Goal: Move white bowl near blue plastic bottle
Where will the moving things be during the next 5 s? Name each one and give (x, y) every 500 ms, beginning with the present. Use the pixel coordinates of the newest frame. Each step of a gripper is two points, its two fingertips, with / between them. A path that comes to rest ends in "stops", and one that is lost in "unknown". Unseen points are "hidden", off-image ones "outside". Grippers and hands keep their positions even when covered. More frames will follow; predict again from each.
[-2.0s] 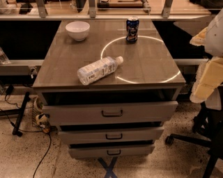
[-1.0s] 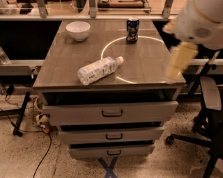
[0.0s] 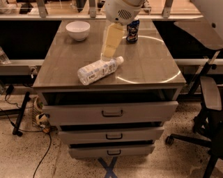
white bowl: (78, 31) (78, 31) (78, 31) (78, 31) (78, 31) (78, 31) (78, 31) (77, 31) (76, 32) (72, 34) (71, 34)
robot gripper: (105, 59)/(107, 22) (97, 54)/(99, 11) (84, 47)/(89, 12) (74, 45)/(79, 15) (69, 45)/(74, 17) (68, 46)/(72, 20) (68, 45)/(72, 23) (70, 38)/(71, 27) (71, 28)/(71, 24) (71, 29)/(71, 26) (70, 33)/(70, 29)

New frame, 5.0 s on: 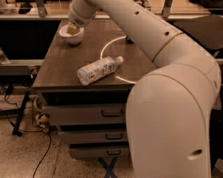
white bowl: (71, 34) (73, 34) (73, 34) (74, 34) (73, 34) (73, 34) (74, 33) (74, 26) (86, 27) (103, 28) (121, 33)
robot gripper: (70, 33)/(70, 29) (66, 36)/(66, 32) (62, 45)/(65, 27) (61, 52)/(66, 23) (64, 49)/(67, 27) (67, 45)/(69, 32) (70, 40)/(71, 35) (73, 36)/(73, 31) (86, 37)/(86, 32) (103, 40)/(104, 35) (122, 44)/(122, 39)

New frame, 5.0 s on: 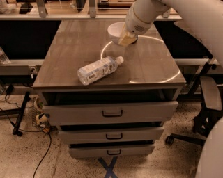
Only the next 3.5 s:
white bowl: (121, 33) (130, 42) (135, 49) (136, 54) stops
robot gripper: (122, 44)/(122, 39) (131, 52)/(131, 46) (136, 60)/(136, 53) (136, 65)/(137, 58) (134, 67)/(134, 59) (137, 70)/(133, 41) (144, 65)/(142, 22) (155, 54)/(165, 6)

